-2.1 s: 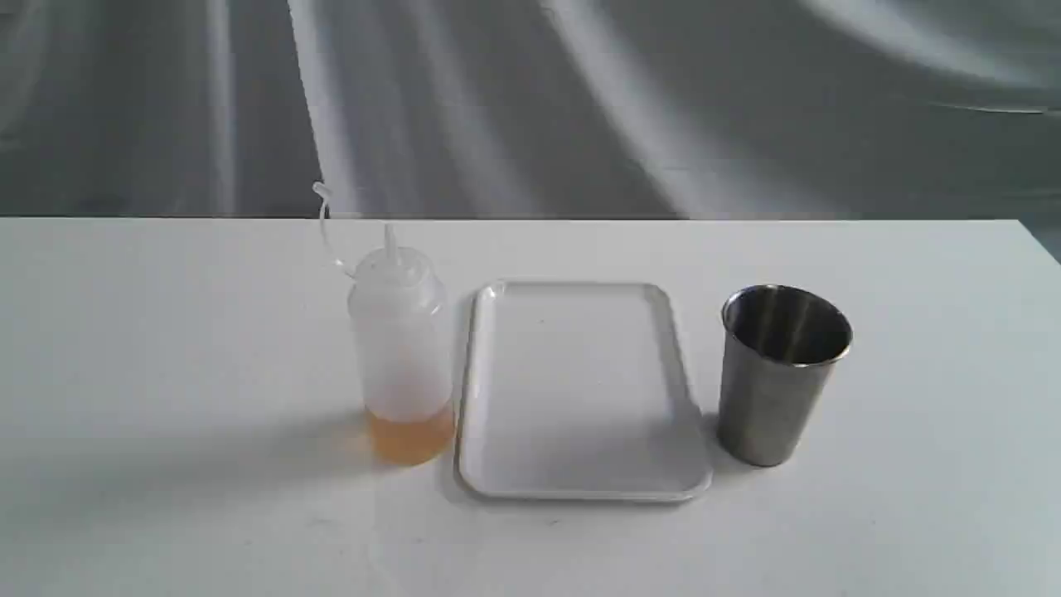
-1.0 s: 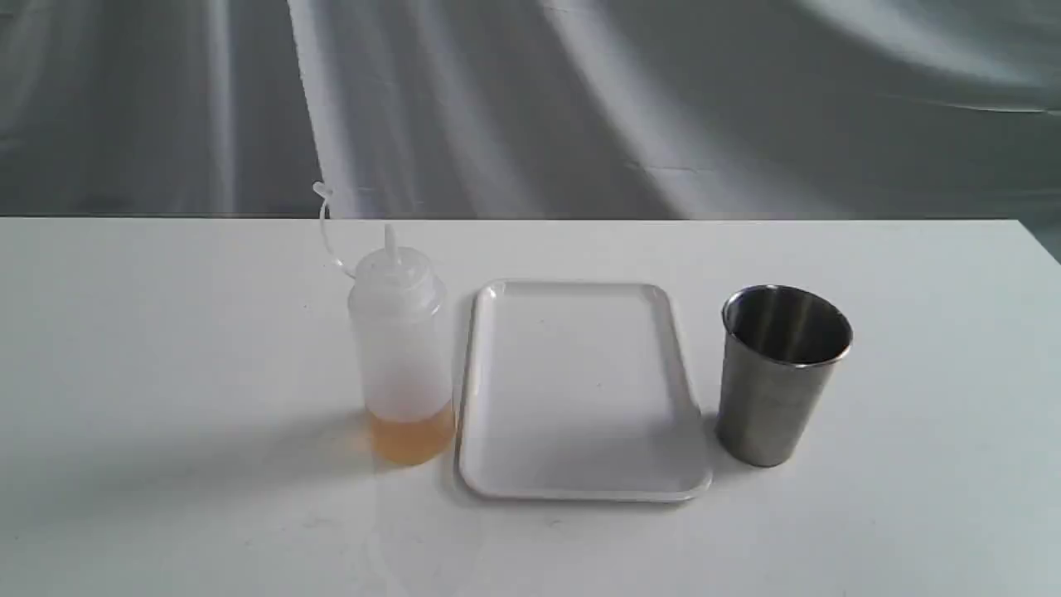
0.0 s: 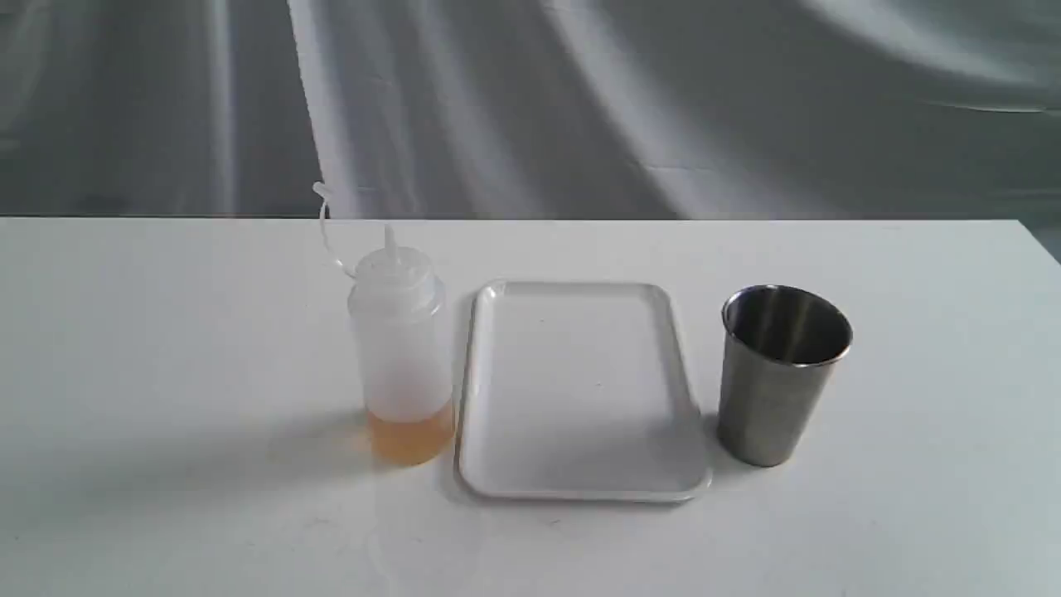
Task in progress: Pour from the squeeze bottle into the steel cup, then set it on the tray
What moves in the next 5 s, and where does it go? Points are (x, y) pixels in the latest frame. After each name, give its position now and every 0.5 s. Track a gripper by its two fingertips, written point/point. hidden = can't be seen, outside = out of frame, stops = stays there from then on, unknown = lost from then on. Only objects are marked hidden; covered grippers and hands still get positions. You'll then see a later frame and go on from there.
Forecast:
robot's right gripper: outside outside outside outside outside (642, 284)/(642, 284) (490, 412)/(490, 412) (440, 398)/(440, 398) (431, 410)/(447, 401) (384, 438)/(489, 377) (366, 421)/(470, 359)

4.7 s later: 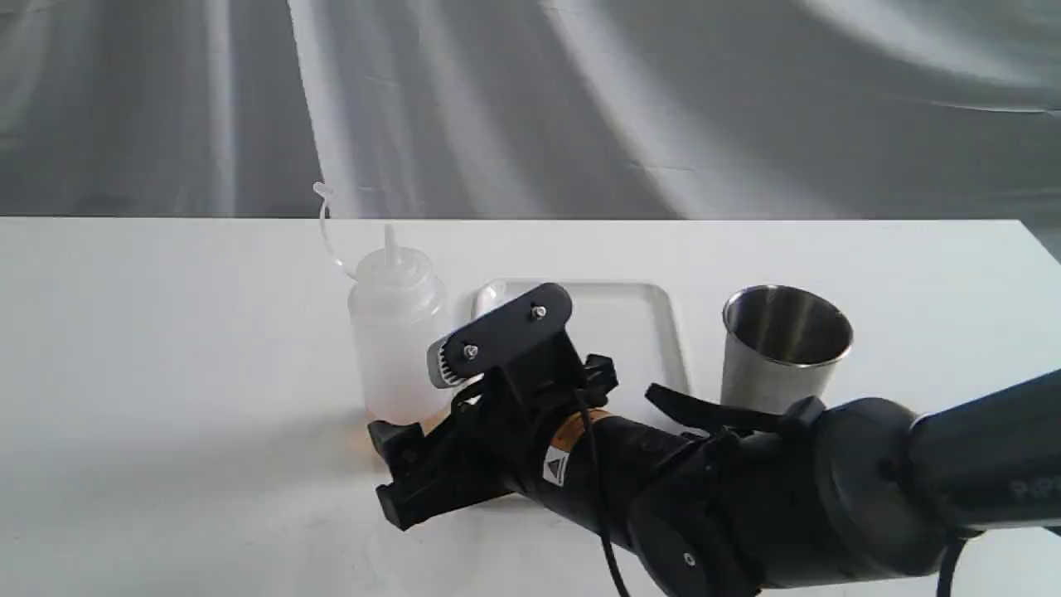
translucent squeeze bottle: (401, 353) (401, 353) (403, 353) (404, 352) (403, 340) (455, 283) (535, 216) hidden hidden hidden (1011, 221)
robot's right gripper: (383, 436)/(487, 374) (361, 421)/(461, 362) (348, 378)/(442, 330) (352, 385)/(438, 340) (359, 382)/(432, 344) (364, 321)/(441, 274) (621, 226)/(710, 186) (1022, 249)/outside outside (1055, 307)/outside (1013, 262)/outside

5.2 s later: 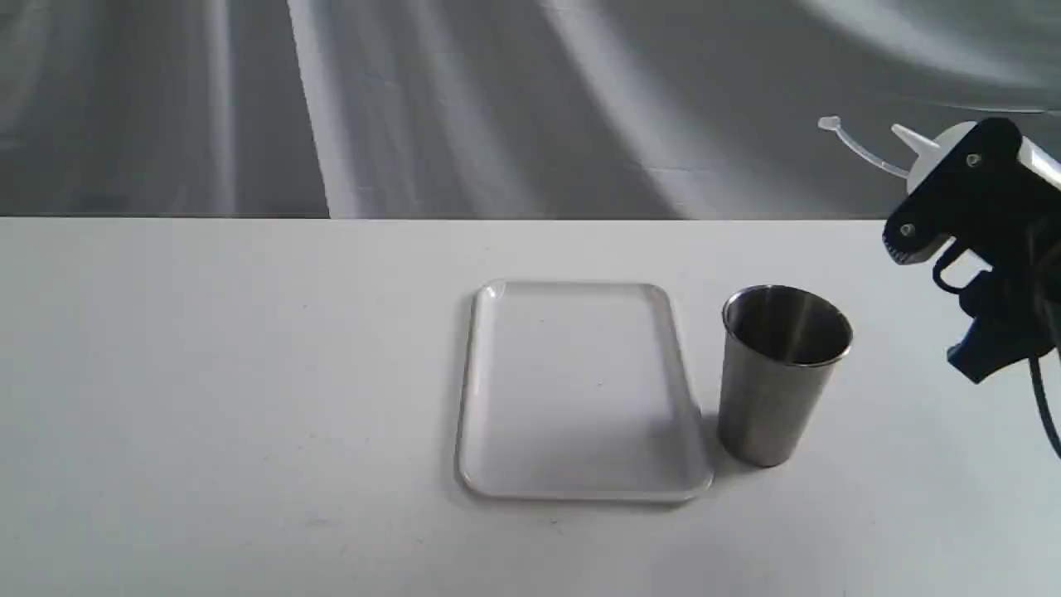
translucent squeeze bottle: (1011, 221) (1018, 231) (1021, 247) (1014, 250) (1006, 252) (996, 253) (983, 251) (969, 250) (959, 245) (952, 235) (951, 231)
robot's right gripper: (1019, 276)/outside (1030, 284)/outside (1037, 303)/outside (1002, 318)/(1059, 229) (1045, 308)/outside (1032, 290)/outside (995, 287)/(1036, 192) (1026, 284)/(1044, 184) (1018, 256)/(1025, 154) (1038, 245)/(1025, 143) (1048, 244)/(1018, 144)

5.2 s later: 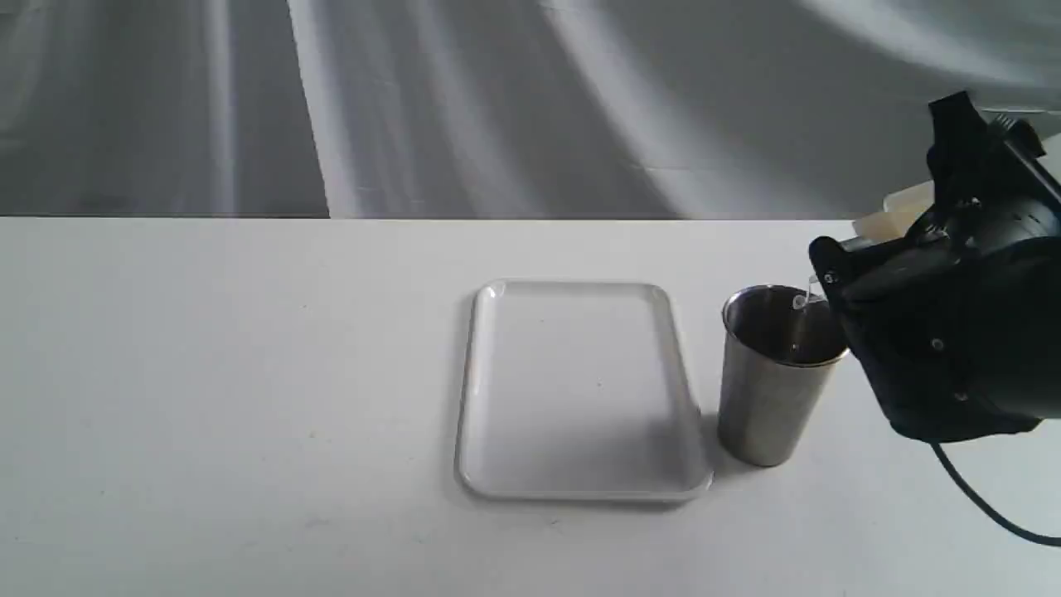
translucent squeeze bottle: (952, 231) (952, 231) (952, 232) (952, 231) (952, 230) (959, 229) (988, 236) (984, 250) (915, 220) (855, 123) (613, 121)
robot's right gripper: (1053, 243)/(1013, 145) (1054, 242)/(1012, 145) (1055, 242)/(1011, 146) (1057, 242)/(1009, 146) (1057, 242)/(1009, 146) (1044, 247)/(1024, 145) (1050, 274)/outside (971, 314)/(1058, 237) (927, 238)/(1048, 190) (784, 142)/(894, 112) (561, 157)/(642, 125)

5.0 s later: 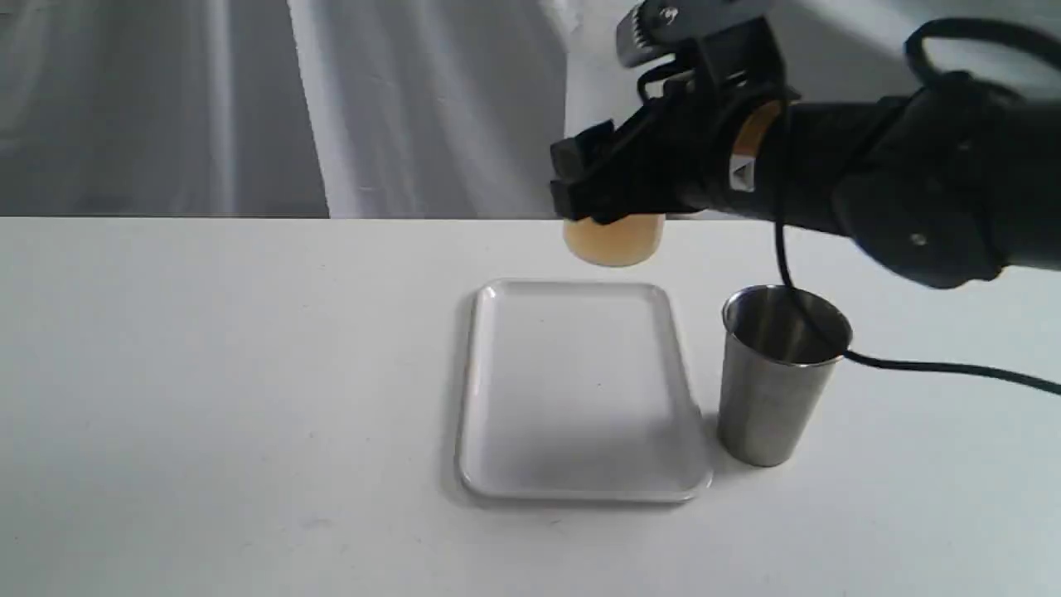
translucent squeeze bottle: (613, 121) (549, 237) (557, 275) (567, 292) (574, 304) (575, 310) stops
robot's right gripper: (561, 157)/(642, 125) (500, 288)/(568, 250) (514, 311)/(582, 278) (528, 323)/(598, 296) (533, 320)/(604, 297) (534, 328)/(605, 306) (534, 332)/(604, 310) (524, 337)/(613, 306) (513, 249)/(618, 209) (637, 196)/(761, 122) (935, 292)/(936, 291)

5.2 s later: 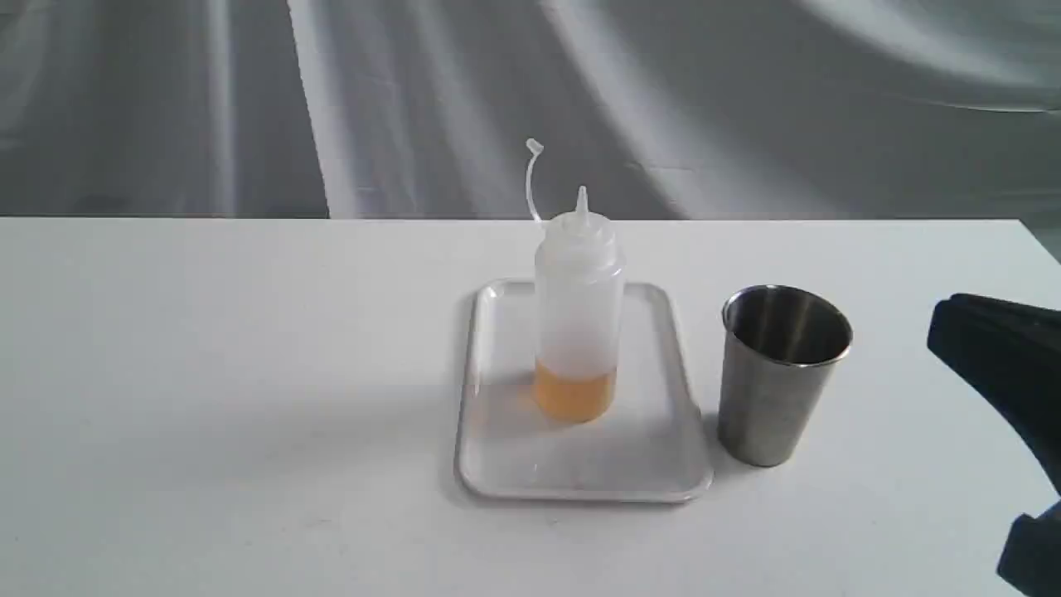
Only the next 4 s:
robot's right gripper: (944, 321)/(944, 321) (967, 443)/(967, 443) outside outside outside stops

